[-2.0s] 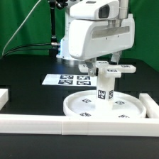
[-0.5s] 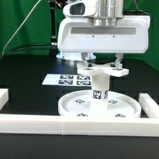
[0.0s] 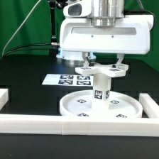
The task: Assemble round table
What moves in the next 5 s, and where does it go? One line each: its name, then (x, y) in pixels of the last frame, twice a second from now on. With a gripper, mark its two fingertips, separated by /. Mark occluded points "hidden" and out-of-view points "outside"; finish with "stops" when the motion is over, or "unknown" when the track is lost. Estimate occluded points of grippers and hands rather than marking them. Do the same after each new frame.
white cross-shaped table base: (102, 69) (104, 69) (105, 69) (106, 69) stops
white table leg: (102, 87) (103, 87) (104, 87) (105, 87) stops
white round tabletop: (101, 107) (102, 107) (103, 107) stops
gripper: (93, 71)/(112, 72) (95, 71)/(112, 73) (98, 71)/(111, 73) (102, 70)/(110, 73) (107, 70)/(107, 74) (110, 70)/(104, 74) (111, 70)/(102, 74) (112, 70)/(102, 74) (113, 66)/(100, 70) (112, 59)/(102, 62) (111, 61)/(116, 65)

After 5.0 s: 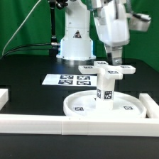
gripper: (111, 61)/(116, 65) (111, 58)/(127, 60) (108, 59)/(133, 60) (105, 59)/(134, 58) (100, 59)/(126, 55) (99, 59)/(120, 55) (100, 59)/(112, 54) (92, 67)/(106, 61) (96, 63)/(111, 58) (104, 67)/(118, 61) (99, 70)/(113, 64)

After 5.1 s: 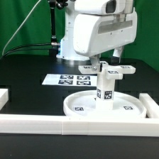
white cross-shaped table base: (107, 70) (107, 70) (106, 70) (105, 70) (104, 70) (104, 70) (106, 70) (109, 69) stops
gripper: (99, 71)/(113, 64) (96, 72)/(111, 66) (96, 75)/(111, 69) (98, 74)/(109, 70) (97, 74)/(109, 70) (95, 72)/(112, 71) (96, 71)/(115, 72) (100, 69)/(118, 72) (102, 69)/(117, 72) (103, 69)/(115, 73) (106, 70)/(110, 74)

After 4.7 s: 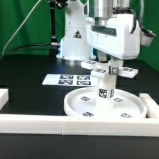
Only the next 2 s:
gripper: (104, 69)/(113, 73) (107, 70)/(109, 74) (108, 70)/(107, 74) (109, 64)/(107, 69) (110, 59)/(108, 63)

